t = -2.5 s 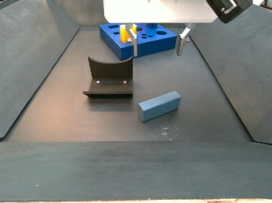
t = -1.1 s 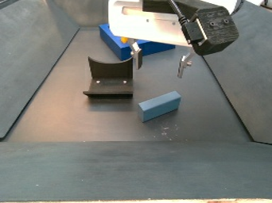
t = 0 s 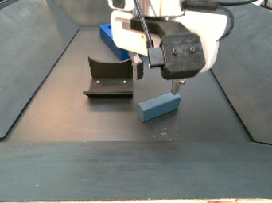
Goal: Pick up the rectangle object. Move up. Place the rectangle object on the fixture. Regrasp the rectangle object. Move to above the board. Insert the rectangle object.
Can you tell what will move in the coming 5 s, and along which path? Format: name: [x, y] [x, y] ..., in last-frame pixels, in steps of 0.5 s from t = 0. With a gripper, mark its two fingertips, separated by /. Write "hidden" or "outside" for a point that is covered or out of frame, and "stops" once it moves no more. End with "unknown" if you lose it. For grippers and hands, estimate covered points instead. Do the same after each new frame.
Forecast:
gripper: [141, 80]/[172, 92] [142, 86]/[171, 100] [139, 98]/[166, 113] [141, 103]/[166, 120] [144, 105]/[169, 125] [150, 103]/[174, 121] [157, 105]/[168, 114] stops

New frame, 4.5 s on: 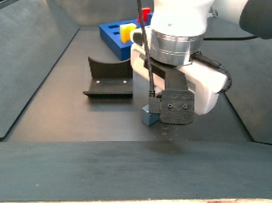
light blue rectangular block: [161, 108] [162, 108] [162, 101] [162, 91] [162, 79] [165, 62] [169, 41] [148, 33] [128, 30] [116, 30] [106, 25]
gripper: [157, 105]/[168, 113] [157, 105]/[169, 113] [157, 98]/[169, 107] [158, 88]/[170, 97] [159, 76]/[172, 85] [161, 61]/[176, 70] [164, 41]/[180, 49] [141, 33]/[156, 38] [122, 31]/[137, 34] [108, 32]/[123, 33] [98, 28]/[116, 29]

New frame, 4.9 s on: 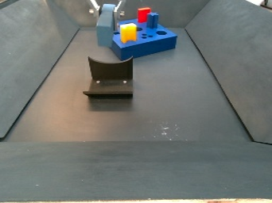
light blue rectangular block: [106, 25] [107, 24] [107, 27] [108, 30] [109, 49] [109, 67] [108, 71] stops
gripper: [99, 28]/[116, 29] [99, 27]/[117, 27] [100, 26]/[117, 26] [100, 26]/[118, 25] [102, 51]/[118, 51] [102, 70]/[116, 70] [95, 71]/[121, 71] [89, 57]/[122, 57] [84, 36]/[121, 36] [85, 11]/[122, 10] [89, 5]/[124, 3]

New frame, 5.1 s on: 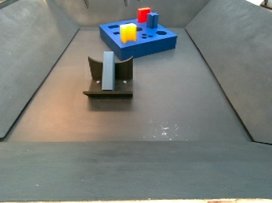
gripper: [89, 5]/[124, 3] [89, 7]/[124, 4] [89, 9]/[125, 5] [90, 10]/[125, 5] [89, 10]/[125, 5] [89, 9]/[125, 5] [88, 8]/[126, 5] [88, 6]/[126, 4] [88, 5]/[127, 3] [92, 22]/[128, 19] [95, 46]/[128, 43]

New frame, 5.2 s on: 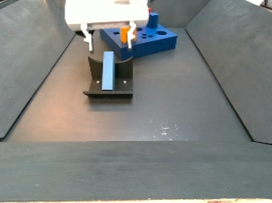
light blue rectangular block: [108, 71] [108, 71] [111, 71] [106, 65] [99, 46] [89, 21] [86, 3] [95, 1] [108, 0] [125, 0] [141, 0]
gripper: [96, 54]/[128, 52] [97, 68]/[127, 66] [103, 71]/[122, 70] [101, 65]/[115, 64] [92, 45]/[109, 43] [81, 20]/[101, 18] outside outside outside outside outside

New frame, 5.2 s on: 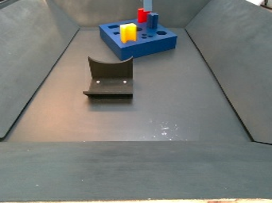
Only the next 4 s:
light blue rectangular block: [147, 0] [147, 0] [147, 0] [144, 0] [140, 0] [136, 0] [134, 0] [129, 0] [123, 0]

